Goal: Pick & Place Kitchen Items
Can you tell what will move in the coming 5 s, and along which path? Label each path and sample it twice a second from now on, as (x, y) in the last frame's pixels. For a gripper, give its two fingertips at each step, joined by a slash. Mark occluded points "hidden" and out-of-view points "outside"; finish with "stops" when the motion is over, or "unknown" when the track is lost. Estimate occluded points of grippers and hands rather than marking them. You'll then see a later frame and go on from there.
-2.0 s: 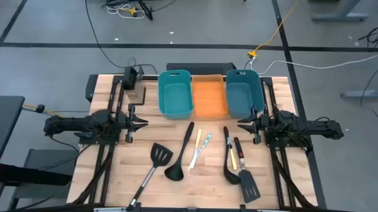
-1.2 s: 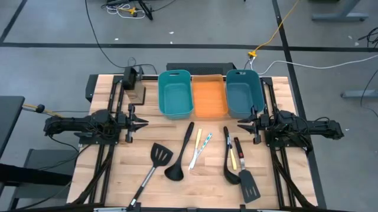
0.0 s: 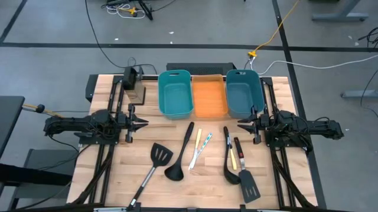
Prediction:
robot's right gripper: (238, 126)/(237, 122) (238, 126)/(237, 122) (238, 126)/(237, 122) (238, 126)/(237, 122) (238, 126)/(237, 122) (238, 125)/(237, 122) (240, 123)/(240, 119) (242, 121)/(242, 117) (247, 117)/(247, 113) (254, 111)/(253, 107) (252, 106)/(252, 102)

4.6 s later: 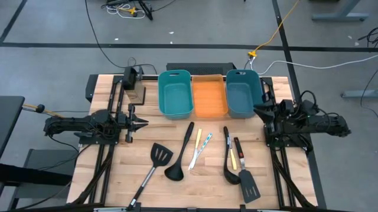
robot's right gripper: (253, 110)/(253, 106) (253, 104)/(252, 100) (260, 92)/(260, 88) (256, 90)/(256, 85) (253, 92)/(252, 88) (253, 95)/(252, 91) (253, 92)/(253, 88) (251, 94)/(251, 90) (251, 100)/(250, 96) (248, 104)/(247, 100) (247, 112)/(246, 108)

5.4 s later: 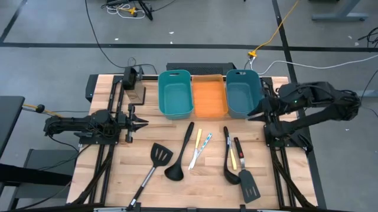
robot's right gripper: (248, 121)/(247, 117) (254, 135)/(251, 131) (255, 141)/(252, 138) (254, 144)/(251, 141) (254, 146)/(251, 144) (254, 148)/(249, 145) (257, 149)/(248, 145) (256, 151)/(246, 148) (253, 152)/(244, 150) (251, 154)/(242, 153) (251, 154)/(242, 153)

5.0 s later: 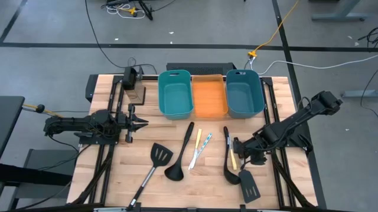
robot's right gripper: (251, 154)/(242, 153) (247, 152)/(239, 151) (245, 152)/(237, 151) (244, 152)/(235, 151) (244, 152)/(235, 151) (243, 152)/(235, 151) (243, 152)/(237, 151) (243, 152)/(238, 151) (244, 151)/(239, 151) (245, 151)/(240, 150) (248, 151)/(243, 150)

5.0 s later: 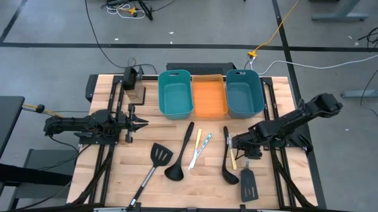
black slotted spatula with red-accented handle: (247, 171) (253, 173) (251, 175) (244, 174) (232, 165) (222, 153) (214, 137) (211, 116) (214, 86) (217, 72) (208, 74)
robot's right gripper: (248, 151)/(243, 150) (253, 151)/(248, 151) (253, 153)/(249, 152) (247, 154)/(242, 152) (240, 149)/(236, 145) (234, 141)/(231, 137) (229, 137)/(227, 131) (224, 123)/(223, 118) (225, 104)/(225, 98) (225, 93)/(226, 88) (220, 95)/(221, 90)

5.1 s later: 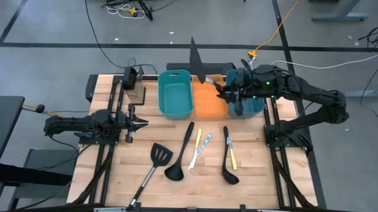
black slotted spatula with red-accented handle: (207, 75) (204, 76) (202, 77) stops
robot's left gripper: (149, 122)/(149, 124) (149, 122)/(149, 124) (149, 122)/(149, 124) (149, 122)/(149, 124) (146, 117)/(146, 119) (143, 114)/(143, 115) (143, 112)/(143, 112) (148, 106)/(148, 106) (160, 102)/(160, 102) (175, 98)/(175, 98) (182, 92)/(182, 92)

